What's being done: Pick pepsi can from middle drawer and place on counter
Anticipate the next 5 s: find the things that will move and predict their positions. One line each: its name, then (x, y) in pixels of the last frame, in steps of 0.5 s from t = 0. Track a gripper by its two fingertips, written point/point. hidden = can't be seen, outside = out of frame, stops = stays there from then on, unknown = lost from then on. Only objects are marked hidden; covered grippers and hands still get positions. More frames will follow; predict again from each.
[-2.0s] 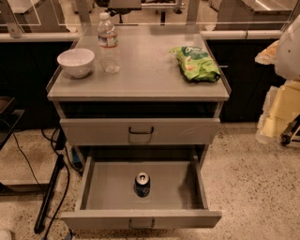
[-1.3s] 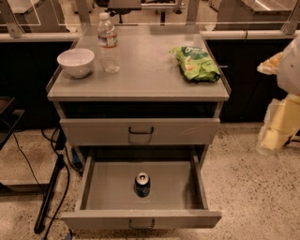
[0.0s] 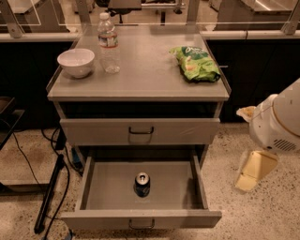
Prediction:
robot gripper: (239, 190)/(237, 112) (230, 196)/(230, 119) (211, 203)/(215, 132) (204, 207)/(210, 140) (196, 217)/(203, 153) (187, 228)/(196, 168) (181, 230)/(192, 172) (171, 225)/(184, 174) (169, 223)/(183, 173) (161, 216)/(176, 170) (156, 210)/(170, 166)

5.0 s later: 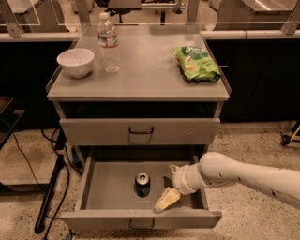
robot gripper: (156, 210)/(170, 166) (154, 208)/(166, 165) (154, 208)/(165, 166) (153, 204)/(162, 164) (152, 203)/(161, 163) (147, 201)/(156, 163) (144, 198)/(154, 163) stops

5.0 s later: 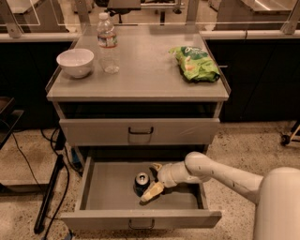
blue pepsi can: (142, 185) (142, 185) (142, 185) (142, 185) (142, 185) (142, 185) (142, 184) (139, 180) (136, 173) (133, 170) (131, 167)
robot gripper: (143, 200)/(153, 165) (141, 201)/(150, 165) (140, 202)/(148, 165) (138, 201)/(144, 165) (137, 201)/(142, 168) (135, 193)/(140, 172) (135, 190)/(140, 173) (132, 185)/(137, 168) (128, 177)/(134, 160) (125, 175)/(131, 157) (121, 173)/(128, 153)

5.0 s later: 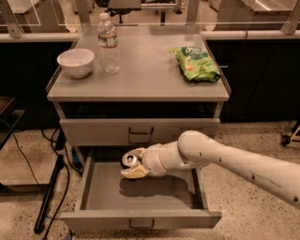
blue pepsi can: (131, 167) (131, 162) (131, 157) (131, 153) (131, 143) (132, 132) (135, 115) (135, 102) (135, 89) (137, 76) (138, 64)
robot gripper: (121, 173)/(128, 153) (121, 167)/(128, 147) (121, 162)/(128, 141) (121, 158)/(128, 137) (120, 149)/(128, 127) (121, 138)/(129, 115) (123, 120)/(132, 97) (124, 108)/(133, 83) (126, 95)/(134, 70) (126, 82)/(136, 57) (127, 69)/(138, 44)

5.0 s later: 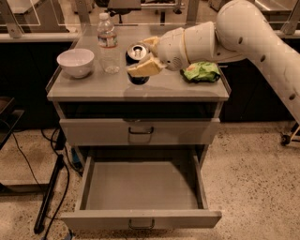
blue pepsi can: (138, 64) (141, 60) (143, 56) (146, 55) (147, 56) (148, 59) (146, 64) (147, 66) stops
robot gripper: (127, 69)/(138, 44) (130, 65)/(141, 40) (133, 60)/(144, 37) (136, 57)/(146, 36) (138, 59)/(148, 38) (139, 61)/(148, 41) (137, 64)/(147, 46) (139, 66)/(148, 48) (138, 66)/(148, 48) (138, 67)/(148, 48) (138, 71)/(150, 48)

